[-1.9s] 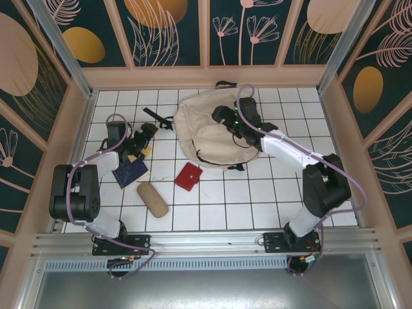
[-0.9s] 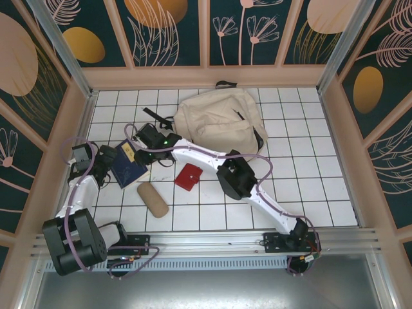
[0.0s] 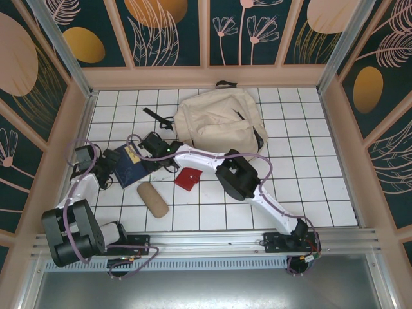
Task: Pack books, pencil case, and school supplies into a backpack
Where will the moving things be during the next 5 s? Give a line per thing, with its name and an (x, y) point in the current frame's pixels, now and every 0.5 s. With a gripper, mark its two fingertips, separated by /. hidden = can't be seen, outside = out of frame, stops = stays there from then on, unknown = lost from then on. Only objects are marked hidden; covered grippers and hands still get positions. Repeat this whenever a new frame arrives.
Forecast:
dark blue book: (130, 165) (147, 162) (148, 160) (148, 160) (150, 161) (151, 159) (151, 156) (145, 139) (168, 126) (175, 110) (170, 102)
robot's left gripper: (99, 178)/(109, 158) (114, 173)/(122, 158) (122, 171)/(130, 157) (127, 170)/(134, 158) (130, 168)/(136, 157) (137, 162)/(142, 151) (139, 159)/(140, 156) (133, 143)/(134, 142) (154, 128)/(154, 127) (163, 111)/(163, 110) (158, 104)/(158, 103)
robot's right gripper: (148, 165)/(154, 160) (168, 162)/(175, 159) (158, 151)/(167, 148) (157, 154)/(165, 152) (163, 157)/(167, 156) (164, 156)/(167, 156) (164, 156)/(167, 156) (155, 142)/(165, 141) (181, 126)/(193, 129) (188, 121)/(196, 126) (186, 114)/(186, 121)

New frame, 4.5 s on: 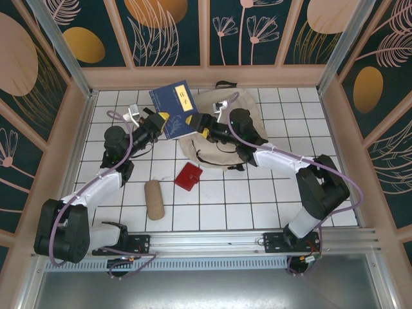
dark blue book: (175, 110) (170, 102) (171, 102) (178, 104) (213, 109) (254, 118) (272, 130) (277, 133) (276, 137) (255, 142) (236, 139)
robot's left gripper: (163, 111)/(163, 110) (158, 104)/(158, 103) (159, 104)/(159, 103) (158, 109)/(158, 103) (157, 129)/(166, 118) (209, 135)/(225, 133) (233, 147)/(247, 151) (231, 148)/(236, 150) (231, 137)/(231, 137) (225, 110)/(225, 110) (224, 106)/(224, 107)
robot's right gripper: (187, 121)/(196, 126) (186, 114)/(187, 121) (182, 112)/(181, 117) (185, 114)/(185, 115) (216, 114)/(217, 115) (258, 127)/(259, 128) (279, 137)/(281, 139) (279, 139)/(280, 141) (279, 143)/(280, 144) (258, 150)/(259, 151) (240, 144)/(241, 145)

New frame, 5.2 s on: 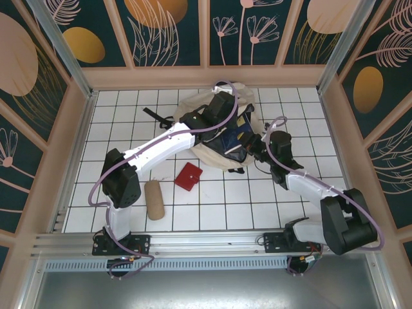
robot's left gripper: (224, 106)/(224, 106) (224, 107)/(224, 107) (222, 106)/(222, 106) (221, 106)/(222, 106) (224, 98)/(224, 98) (209, 104)/(229, 105) (150, 133)/(169, 126) (145, 148)/(164, 138) (145, 147)/(164, 137) (145, 148)/(165, 138) (160, 148)/(176, 140)
robot's right gripper: (239, 136)/(240, 137) (229, 129)/(230, 129) (223, 115)/(224, 116) (225, 115)/(231, 124) (235, 130)/(242, 141) (257, 139)/(265, 149) (214, 136)/(222, 138) (196, 153)/(202, 154) stops

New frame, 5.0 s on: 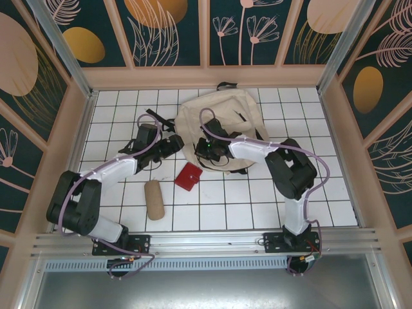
robot's left gripper: (161, 148)/(176, 140) (183, 145)/(192, 138) (189, 146)/(191, 144) (188, 145)/(188, 145) (188, 144)/(188, 144) (186, 142)/(186, 142) (179, 133)/(179, 133) stops
robot's right gripper: (199, 154)/(199, 154) (203, 151)/(203, 151) (202, 158)/(203, 158) (207, 155)/(208, 155) (213, 154)/(213, 154) (213, 160)/(213, 160) (207, 158)/(215, 158) (193, 151)/(203, 150) (194, 155)/(197, 155) (197, 156)/(197, 156) (198, 158)/(198, 158)

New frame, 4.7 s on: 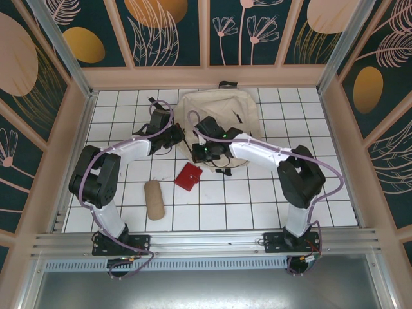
beige backpack: (218, 129) (218, 129) (218, 129) (218, 129) (213, 130) (212, 131) (212, 131) (211, 131) (210, 131) (205, 131) (202, 131)
small red notebook: (189, 176) (189, 176) (189, 176) (189, 176) (184, 178) (182, 178) (181, 179) (180, 179) (180, 180) (174, 181) (172, 182)
robot's left gripper: (177, 131)/(177, 131) (177, 132)/(177, 132) (174, 131)/(174, 131) (174, 130)/(174, 130) (157, 139)/(169, 131) (174, 142)/(182, 135) (179, 144)/(180, 143) (175, 145)/(175, 145) (172, 144)/(172, 144) (164, 142)/(164, 142) (148, 142)/(160, 133)
robot's right gripper: (195, 158)/(195, 158) (201, 159)/(202, 159) (215, 161)/(215, 161) (221, 158)/(221, 158) (194, 150)/(194, 150) (193, 153)/(193, 153) (206, 158)/(206, 158) (225, 156)/(225, 156) (245, 149)/(245, 149) (237, 148)/(237, 148) (215, 154)/(215, 154)

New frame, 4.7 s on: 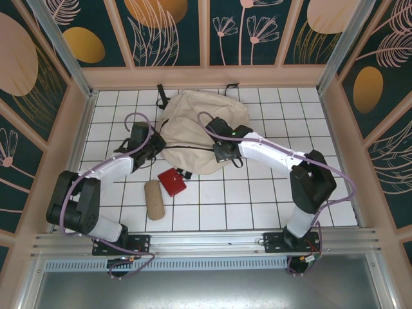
beige backpack: (203, 131) (202, 131) (201, 131) (201, 131) (201, 131) (201, 131) (200, 131) (200, 131) (200, 131) (201, 131) (215, 134)
robot's left gripper: (157, 139)/(157, 139) (152, 146)/(164, 137) (169, 152)/(178, 143) (172, 151)/(173, 150) (171, 154)/(172, 153) (169, 156)/(172, 153) (155, 145)/(170, 135) (144, 144)/(162, 133) (143, 144)/(161, 134) (144, 145)/(162, 135) (148, 146)/(167, 137)
robot's right gripper: (228, 152)/(228, 152) (209, 153)/(209, 153) (208, 154)/(209, 154) (219, 152)/(219, 152) (229, 145)/(229, 145) (248, 140)/(248, 140) (231, 141)/(243, 140) (222, 153)/(230, 160) (223, 154)/(229, 161) (224, 157)/(224, 157) (249, 146)/(249, 146)

